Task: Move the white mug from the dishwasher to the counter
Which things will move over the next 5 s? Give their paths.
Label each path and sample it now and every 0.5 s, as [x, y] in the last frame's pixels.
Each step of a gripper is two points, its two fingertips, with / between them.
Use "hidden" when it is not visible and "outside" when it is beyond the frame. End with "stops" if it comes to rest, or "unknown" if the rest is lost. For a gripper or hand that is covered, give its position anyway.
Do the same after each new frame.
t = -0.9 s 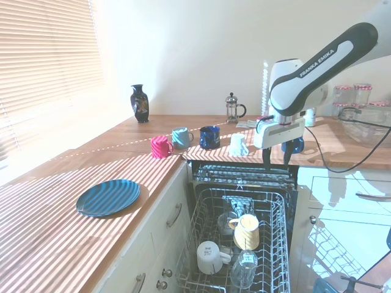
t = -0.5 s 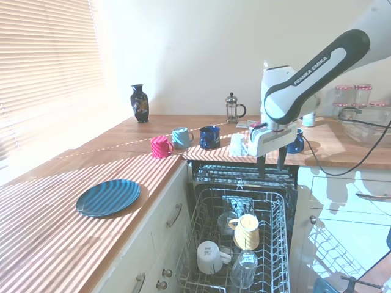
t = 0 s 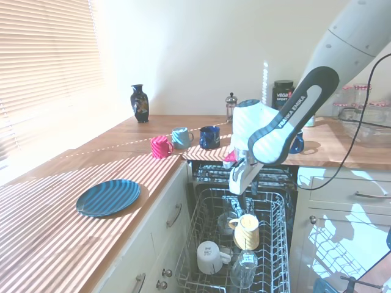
white mug: [211, 258] [211, 258] [211, 258] [211, 258] [211, 258] [211, 257] [210, 256] [210, 254] [209, 249] [212, 222] [219, 189]
gripper: [231, 197]/[222, 212] [213, 218]/[210, 236] [204, 240]/[205, 260] [203, 254]/[204, 275] [201, 255]/[201, 275] [199, 258]/[201, 277] [201, 258]/[202, 269] [202, 266]/[202, 267] [201, 257]/[201, 259] [202, 233]/[202, 234] [207, 198]/[207, 199]

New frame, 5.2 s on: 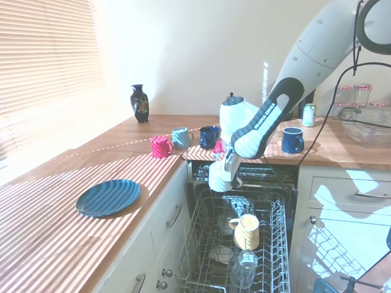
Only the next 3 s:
white mug: [222, 176] [238, 163] [253, 150] [265, 140] stops
gripper: [211, 187]/[211, 188] [231, 172]/[230, 173] [247, 157]/[247, 158] [251, 150]/[250, 150] [252, 150]/[251, 150] [249, 148]/[249, 149] [256, 131]/[252, 134]

